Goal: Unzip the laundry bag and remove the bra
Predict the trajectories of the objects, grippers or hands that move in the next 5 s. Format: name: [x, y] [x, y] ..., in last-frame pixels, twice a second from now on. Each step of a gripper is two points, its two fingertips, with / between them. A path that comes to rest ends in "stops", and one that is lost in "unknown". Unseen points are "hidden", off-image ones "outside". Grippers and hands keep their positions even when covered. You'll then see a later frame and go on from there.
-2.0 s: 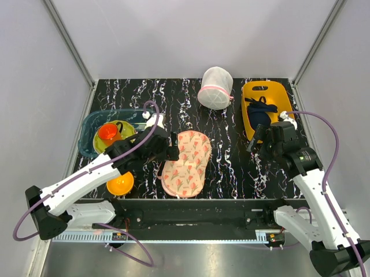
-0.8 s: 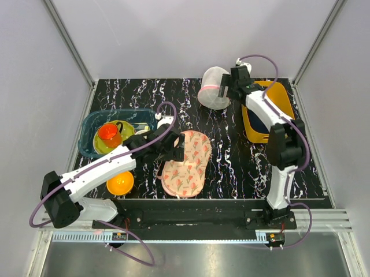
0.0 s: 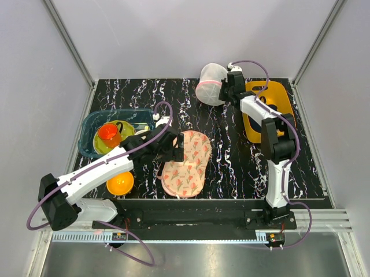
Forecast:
white mesh laundry bag with pink zipper: [212, 85] [213, 86] [215, 91] [220, 104] [220, 115] [220, 119] [221, 119] [220, 115] [219, 126] [220, 147] [221, 149]
robot's left gripper: [161, 155]/[182, 156] [160, 156]/[181, 157] [159, 156]/[180, 157] [161, 156]/[181, 157] [166, 152]/[187, 154] [186, 146]/[205, 147] [202, 133]/[213, 132] [205, 116]/[205, 116] [200, 117]/[200, 117] [206, 132]/[206, 132] [206, 136]/[206, 136]
robot's right gripper: [221, 95]/[221, 95] [221, 82]/[229, 82] [214, 90]/[220, 89] [217, 95]/[217, 95] [215, 106]/[227, 110] [233, 119]/[242, 121] [243, 136]/[252, 139] [241, 143]/[249, 146] [232, 135]/[239, 138] [221, 124]/[227, 126] [212, 131]/[219, 132]

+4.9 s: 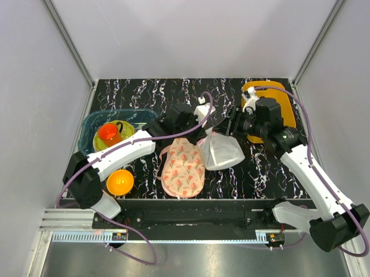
robot's right gripper: [214, 129]/[221, 131] [215, 130]/[225, 131] [212, 131]/[224, 132] [218, 128]/[230, 130] [222, 126]/[232, 128] [223, 132]/[227, 133] [218, 135]/[223, 135] [216, 132]/[221, 132] [216, 129]/[220, 129] [215, 128]/[220, 129] [215, 133]/[219, 133]

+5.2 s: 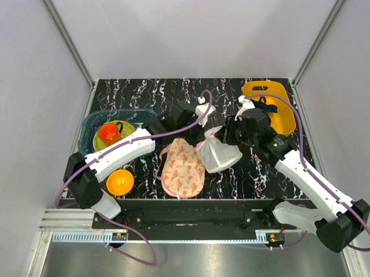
white mesh laundry bag with pink zipper: [219, 151] [219, 151] [219, 151] [219, 151] [219, 151] [219, 150] [220, 150] [221, 152] [223, 155] stops
robot's left gripper: [205, 139]/[205, 139] [205, 139]/[205, 139] [205, 140]/[205, 140] [205, 140]/[205, 140] [205, 140]/[205, 140] [205, 140]/[205, 140] [206, 140]/[206, 140] [206, 141]/[206, 141] [213, 129]/[222, 142] [218, 127]/[227, 140] [219, 135]/[219, 136]
robot's right gripper: [216, 135]/[220, 135] [220, 134]/[224, 135] [215, 136]/[217, 136] [222, 133]/[222, 133] [217, 136]/[221, 136] [216, 134]/[219, 134] [221, 133]/[221, 133] [227, 135]/[227, 135] [232, 138]/[232, 138] [233, 142]/[243, 143] [238, 145]/[252, 147]

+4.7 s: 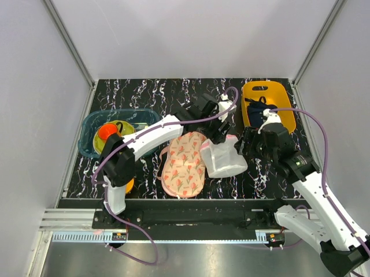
white mesh laundry bag with pink zipper: [224, 156] [227, 152] [230, 150] [233, 152] [233, 153] [231, 153] stops
robot's left gripper: [216, 130]/[224, 140] [221, 135]/[221, 135] [228, 130]/[228, 130] [228, 131]/[228, 131] [228, 131]/[228, 131] [227, 134]/[227, 134] [225, 135]/[225, 135] stops
robot's right gripper: [236, 145]/[250, 146] [237, 142]/[248, 144] [229, 132]/[234, 133] [230, 130]/[233, 130] [231, 131]/[231, 131] [240, 133]/[240, 133] [235, 131]/[239, 131] [225, 135]/[231, 135] [225, 133]/[232, 133] [229, 132]/[229, 132] [235, 133]/[235, 133]

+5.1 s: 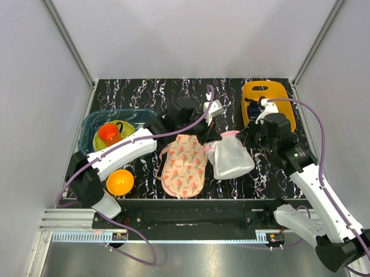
white mesh laundry bag with pink zipper: [229, 155] [235, 154] [231, 156] [230, 157] [230, 158] [230, 158] [231, 159] [231, 160] [230, 163] [224, 163] [230, 160]
robot's left gripper: [222, 138]/[222, 138] [218, 136]/[224, 149] [223, 132]/[230, 144] [230, 133]/[234, 140] [226, 142]/[226, 142] [216, 141]/[216, 141] [224, 129]/[230, 144] [233, 141]/[235, 145] [225, 145]/[225, 145] [216, 141]/[218, 148] [225, 137]/[230, 150]
robot's right gripper: [239, 135]/[239, 135] [241, 140]/[241, 140] [238, 143]/[238, 143] [237, 144]/[237, 144] [241, 146]/[241, 146] [243, 146]/[243, 146] [243, 148]/[243, 148] [243, 149]/[243, 149] [242, 149]/[242, 149] [238, 146]/[238, 146] [239, 145]/[239, 145]

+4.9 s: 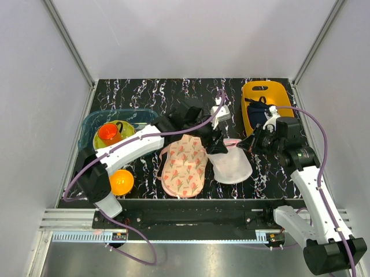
white mesh laundry bag with pink zipper: [230, 160] [232, 160] [233, 162] [226, 161] [243, 152] [235, 155] [242, 155] [240, 154] [237, 155] [237, 157] [223, 158]
robot's left gripper: [223, 138]/[228, 151] [234, 144]/[237, 151] [236, 149]/[236, 149] [227, 149]/[227, 149] [220, 134]/[224, 149] [235, 133]/[240, 148] [240, 132]/[245, 144] [235, 132]/[238, 145] [237, 129]/[238, 146] [243, 144]/[243, 144] [224, 142]/[224, 142]
robot's right gripper: [239, 145]/[239, 145] [238, 145]/[238, 145] [241, 144]/[241, 144] [245, 143]/[245, 143] [246, 140]/[246, 140] [246, 141]/[246, 141] [245, 141]/[245, 141] [245, 142]/[245, 142] [244, 142]/[244, 142] stops

